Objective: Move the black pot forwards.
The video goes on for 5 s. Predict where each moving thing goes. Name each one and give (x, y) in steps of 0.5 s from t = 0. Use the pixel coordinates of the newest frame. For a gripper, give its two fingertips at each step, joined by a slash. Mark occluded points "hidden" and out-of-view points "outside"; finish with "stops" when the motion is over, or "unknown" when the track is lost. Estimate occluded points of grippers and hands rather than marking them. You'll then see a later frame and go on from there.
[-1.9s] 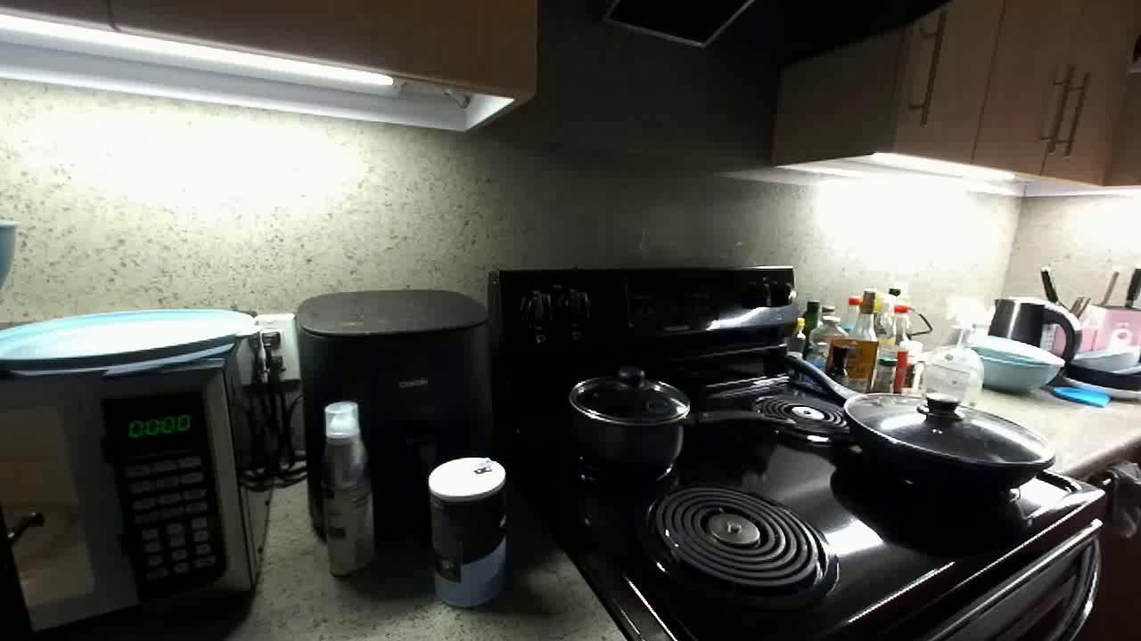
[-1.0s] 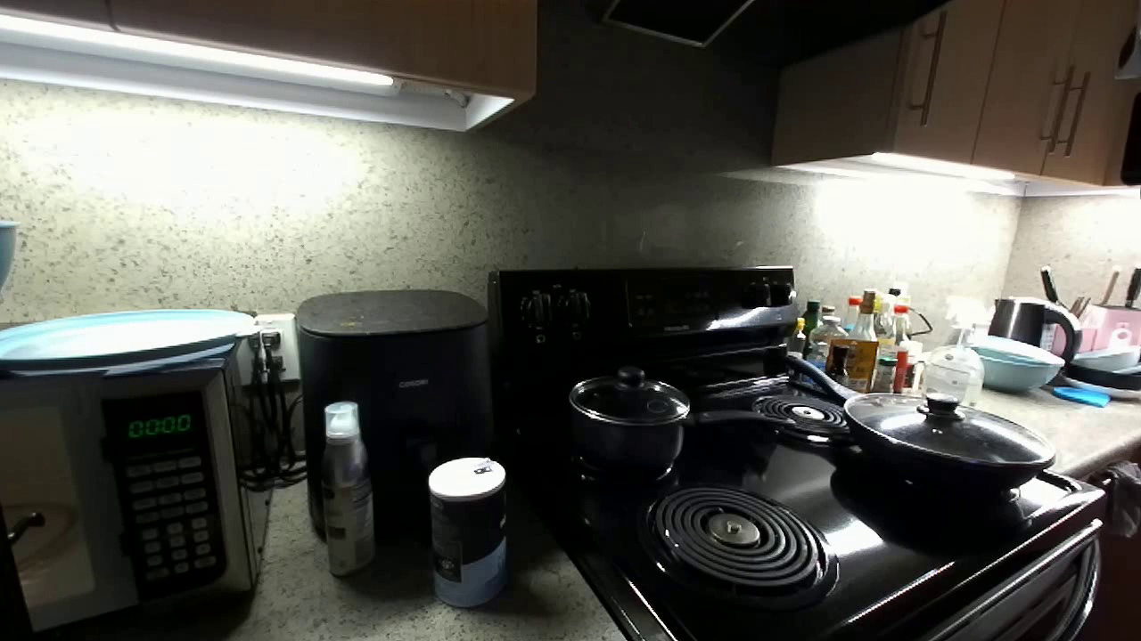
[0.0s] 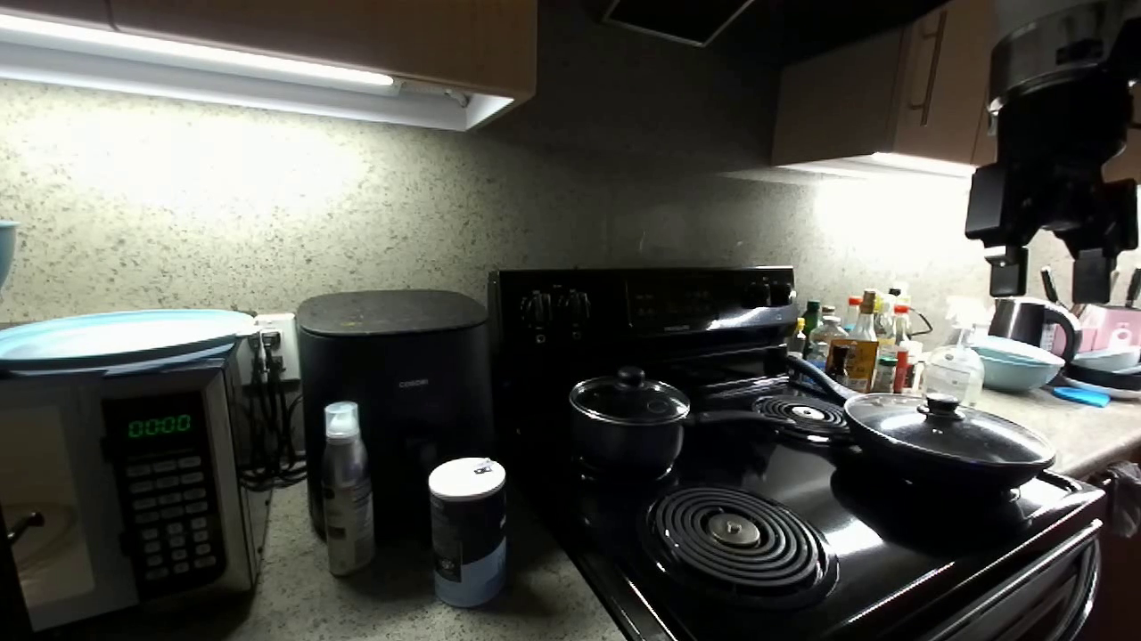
gripper: (1091, 304)/(1012, 298) (1061, 338)/(985, 339) (1027, 359)/(954, 363) (1003, 368)/(945, 374) (974, 379)/(937, 390) (915, 377)/(878, 386) (840, 383)/(808, 385) (841, 385)/(811, 384) (816, 393)/(787, 395) (798, 403)/(769, 407) (794, 404)/(774, 414)

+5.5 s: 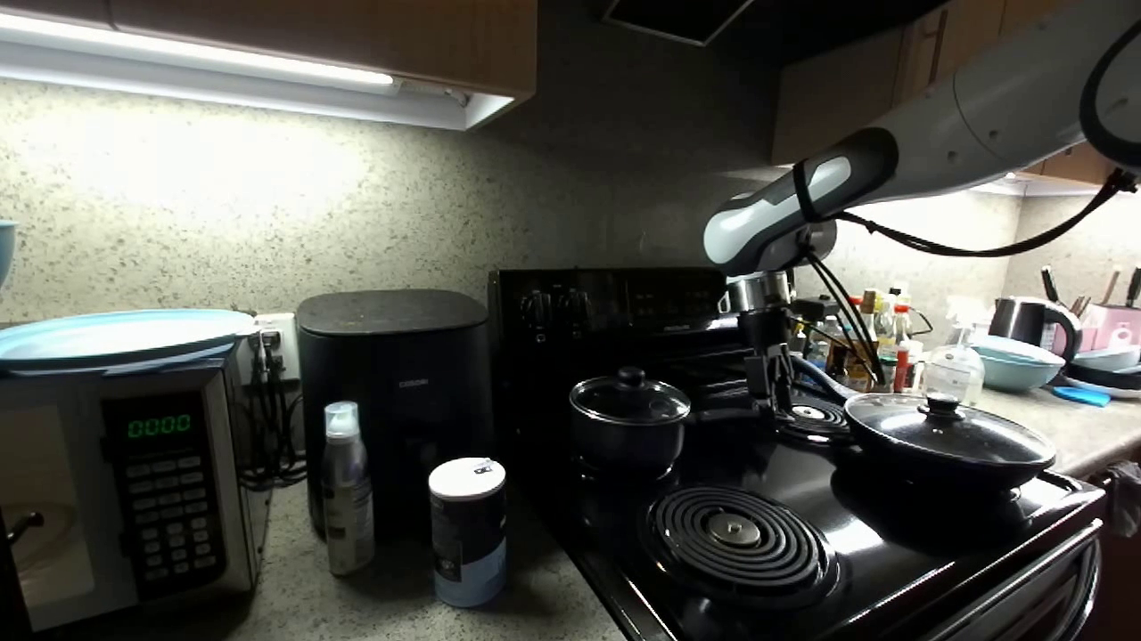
black pot with glass lid: (638, 424) (638, 424) (642, 420) (660, 415) (670, 415) (673, 420) (679, 426) (686, 431) stops
gripper: (786, 411)/(770, 424) (776, 419)/(763, 429) (769, 427)/(762, 433) (792, 440)/(787, 444) (800, 439)/(794, 442) (798, 479)/(797, 489) (801, 490)/(803, 502) (810, 494)/(813, 507) (819, 507)/(826, 522) (877, 534)/(888, 555) (911, 536)/(924, 560)

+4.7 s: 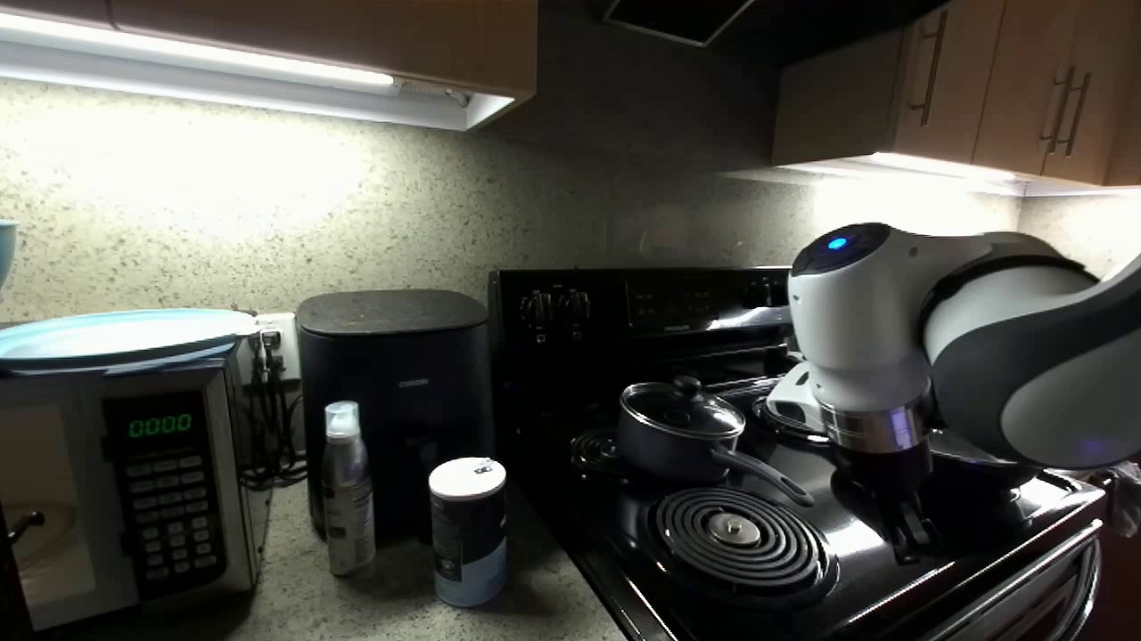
gripper: (894, 537)/(906, 560) (908, 532)/(924, 562) (836, 480)/(867, 542) (806, 465)/(834, 533) (746, 471)/(745, 527) (747, 474)/(723, 514) (753, 452)/(711, 476) (767, 454)/(718, 469) (792, 455)/(737, 462) (789, 470)/(736, 478) (802, 474)/(747, 477)

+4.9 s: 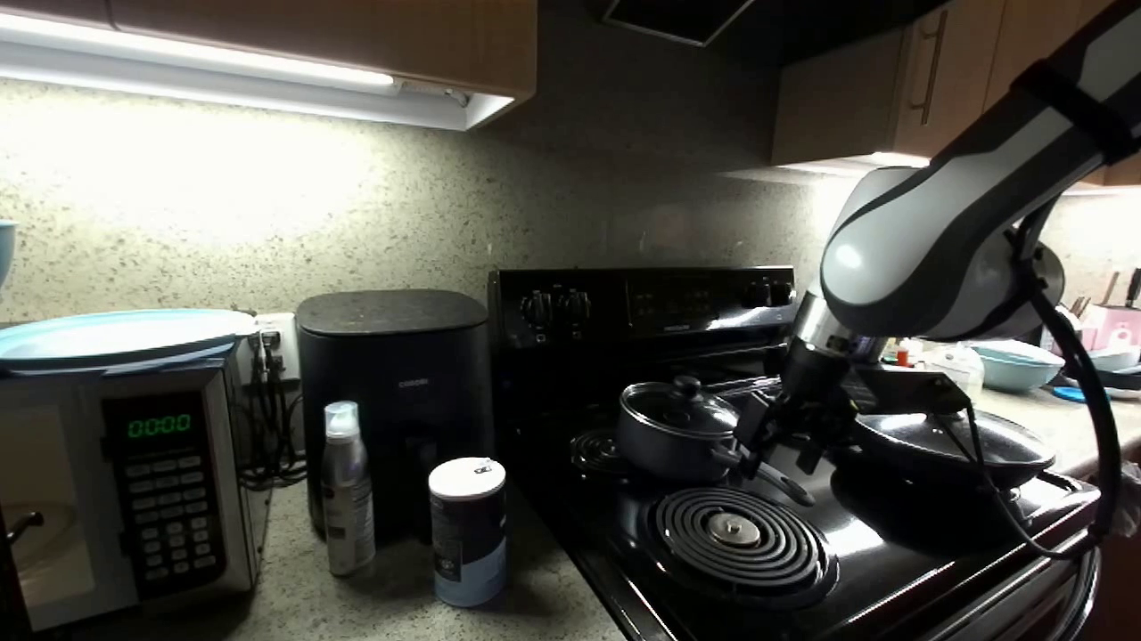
black pot with glass lid: (688, 433) (688, 433) (688, 433) (688, 434) (687, 435) (688, 437) (708, 449) (708, 450) (715, 463) (705, 468) (714, 463)
gripper: (801, 472)/(746, 477) (800, 473)/(744, 474) (796, 478)/(741, 479) (796, 483)/(740, 484) (782, 490)/(747, 491) (780, 498)/(761, 500) (814, 517)/(795, 519) (815, 517)/(796, 519) (837, 542)/(818, 548) (831, 532)/(814, 539) (839, 522)/(821, 527)

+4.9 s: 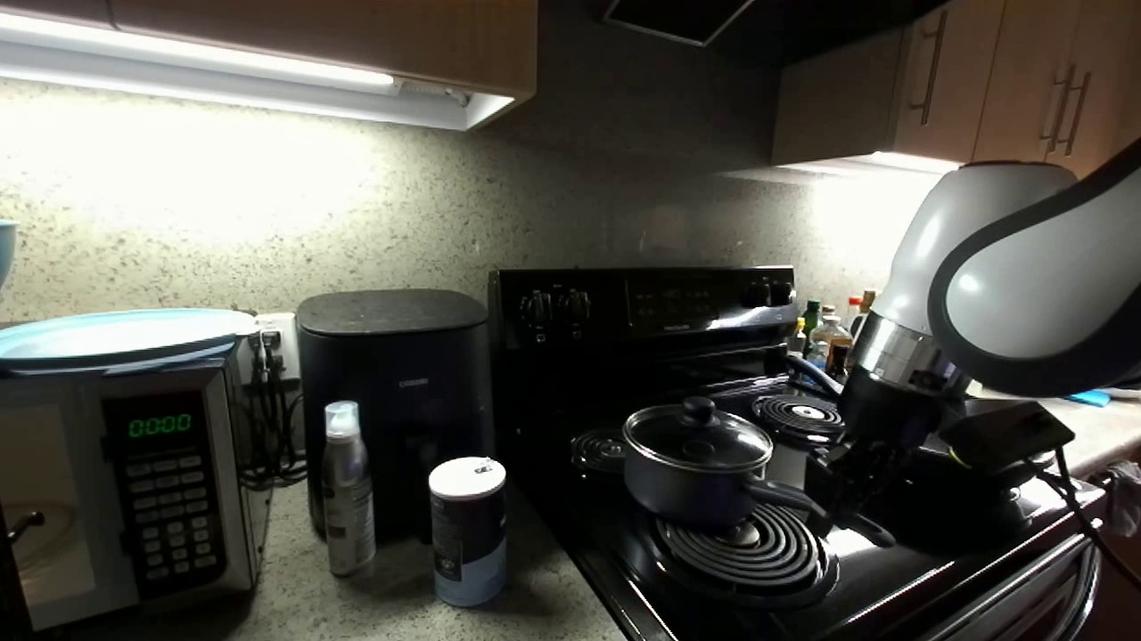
black pot with glass lid: (708, 465) (731, 460) (725, 461) (717, 462) (713, 464) (731, 481) (748, 495) (746, 499) stops
gripper: (835, 526)/(817, 533) (855, 515)/(836, 519) (855, 517)/(836, 521) (847, 534)/(830, 541) (832, 527)/(813, 534) (873, 579)/(853, 586) (898, 595)/(875, 600) (898, 598)/(875, 604) (892, 606)/(868, 612) stops

